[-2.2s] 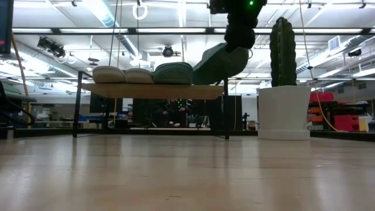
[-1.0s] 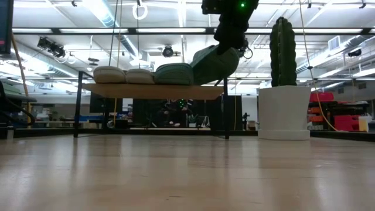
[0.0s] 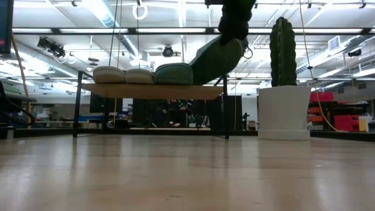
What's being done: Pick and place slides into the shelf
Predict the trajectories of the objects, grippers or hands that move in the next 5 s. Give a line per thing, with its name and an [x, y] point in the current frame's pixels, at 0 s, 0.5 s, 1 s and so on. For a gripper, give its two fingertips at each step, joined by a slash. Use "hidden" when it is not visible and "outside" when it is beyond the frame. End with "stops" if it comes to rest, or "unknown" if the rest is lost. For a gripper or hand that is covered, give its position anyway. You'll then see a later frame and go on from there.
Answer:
green slide sandal: [215, 61] [216, 62] [214, 64] [214, 64] [214, 64] [214, 64] [216, 63] [220, 62] [212, 61] [210, 70] [211, 63]
green slide sandal: [173, 74] [173, 74] [173, 74] [173, 74] [173, 74] [173, 74] [175, 74] [179, 74] [178, 74] [179, 74] [182, 74]
cream slide sandal: [110, 76] [110, 76] [110, 76] [110, 76] [110, 76] [110, 76] [112, 75] [115, 75] stops
cream slide sandal: [139, 77] [139, 77] [139, 77] [139, 77] [139, 77] [139, 77] [141, 77] [145, 77] [144, 77] [145, 77] [148, 76]
robot's right gripper: [222, 43]/[223, 41] [223, 45]/[224, 43] [221, 52]/[222, 49] [211, 49]/[212, 45] [228, 51]/[226, 45] [235, 56]/[233, 48] [234, 59]/[234, 56] [238, 57]/[238, 56] [225, 54]/[226, 54] [222, 69]/[223, 67] [222, 56]/[222, 55]

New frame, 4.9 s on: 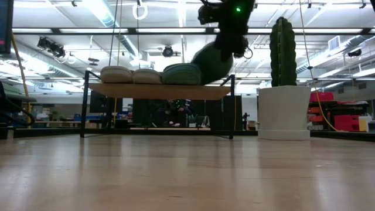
green slide sandal: [212, 64] [210, 62] [213, 48] [220, 54] [223, 57] [224, 58] [223, 59] [220, 62] [219, 64] [219, 66] [218, 67]
robot's right gripper: [225, 61]/[226, 59] [224, 54]/[224, 53] [234, 33]/[234, 32] [238, 40]/[239, 39] [239, 46]/[240, 45] [241, 50]/[242, 49] [237, 52]/[238, 50] [226, 53]/[229, 52] [222, 56]/[225, 57] [218, 56]/[220, 60] [214, 52]/[216, 58]

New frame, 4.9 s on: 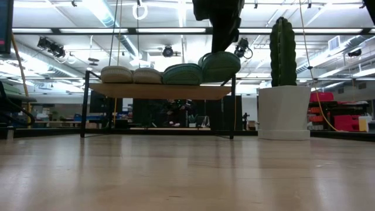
green slide sandal: [218, 67] [218, 67] [218, 67] [218, 67] [218, 67] [214, 67] [209, 67] [206, 66] stops
wooden shelf with black frame: [159, 96] [159, 96] [159, 96] [159, 96] [159, 96] [156, 96] [152, 96] [149, 96] stops
green slide sandal: [182, 74] [182, 74] [182, 74] [182, 74] [182, 74] [178, 74] [172, 74] [168, 74] stops
cream slide sandal: [117, 75] [117, 75] [117, 75] [117, 75] [117, 75] [113, 75] [109, 75] [105, 75] stops
cream slide sandal: [148, 76] [148, 76] [148, 76] [148, 76] [148, 76] [144, 76] [139, 76] [135, 76] stops
robot's right gripper: [214, 53]/[216, 58] [209, 39]/[210, 47] [225, 36]/[226, 37] [236, 53]/[236, 53] [224, 51]/[224, 51] [237, 58]/[238, 58] [231, 68]/[231, 68] [222, 66]/[223, 66] [224, 66]/[224, 67] [226, 61]/[225, 62] [223, 33]/[223, 35]

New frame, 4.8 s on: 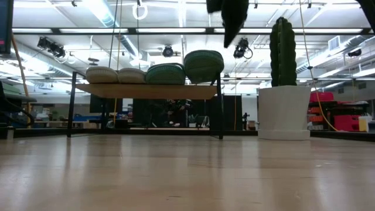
green slide sandal: [203, 67] [203, 67] [203, 67] [203, 67] [203, 66] [197, 65] [191, 65] [187, 64] [186, 64] [187, 64] [189, 65]
wooden shelf with black frame: [147, 96] [147, 96] [147, 96] [147, 96] [147, 96] [143, 96] [140, 97] stops
green slide sandal: [165, 74] [165, 74] [165, 74] [165, 74] [166, 74] [161, 75] [155, 75] stops
cream slide sandal: [103, 75] [103, 75] [103, 75] [103, 75] [103, 75] [99, 76] [95, 76] stops
cream slide sandal: [132, 76] [132, 76] [132, 76] [132, 76] [132, 76] [128, 77] [123, 77] stops
robot's left gripper: outside outside [196, 10]/[202, 16] [197, 42]/[201, 53] [194, 53]/[196, 58] [182, 55]/[182, 57] [177, 57]/[177, 59] [178, 65]/[177, 67] [175, 57]/[174, 59] [180, 51]/[179, 52] [178, 57]/[177, 58]
robot's right gripper: [227, 48]/[227, 50] [225, 14]/[225, 18] [229, 1]/[230, 6] outside/[232, 2] outside outside stops

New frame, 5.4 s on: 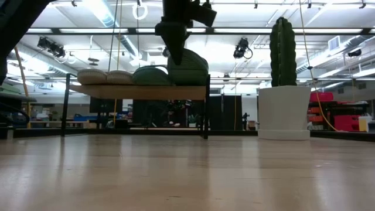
robot's left gripper: [178, 62]/[178, 64] [176, 70]/[177, 71] [176, 71]/[179, 74] [178, 68]/[183, 73] [178, 70]/[183, 74] [176, 65]/[182, 72] [175, 58]/[180, 66] [171, 47]/[177, 51] outside outside outside

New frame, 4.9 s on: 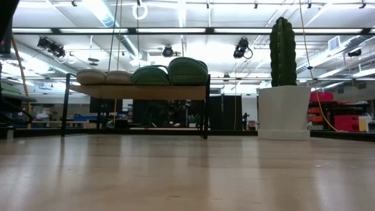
robot's left gripper: outside outside outside outside outside outside [107, 11]/[107, 11] [102, 21]/[102, 21] [100, 15]/[100, 15] stops

